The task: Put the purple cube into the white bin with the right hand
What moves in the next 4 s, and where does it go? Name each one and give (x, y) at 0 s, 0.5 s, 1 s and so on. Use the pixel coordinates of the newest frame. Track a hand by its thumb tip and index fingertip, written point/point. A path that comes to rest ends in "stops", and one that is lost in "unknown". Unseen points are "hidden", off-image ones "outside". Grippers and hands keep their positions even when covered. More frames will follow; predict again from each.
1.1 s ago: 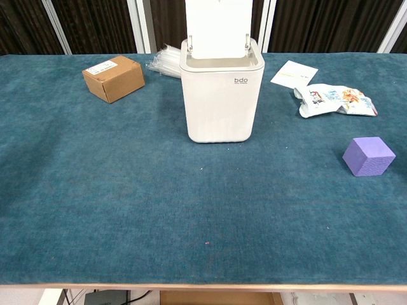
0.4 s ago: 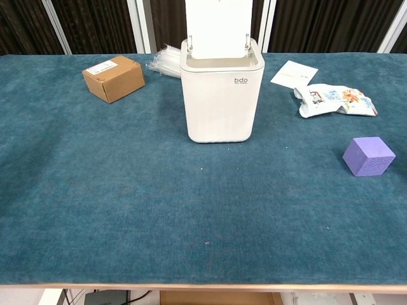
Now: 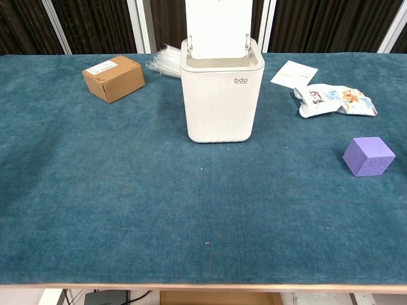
purple foam cube: (369, 156) (369, 156) (369, 156) (367, 152) (376, 93) (345, 30) (271, 3) (236, 27) hidden
right robot hand: outside (406, 145)/(379, 104) (395, 165)/(355, 123) (377, 167)/(345, 137) (376, 106)/(355, 82) (345, 42)/(326, 23) (272, 9)/(254, 1) (236, 37)/(223, 13) (248, 54)/(220, 1)

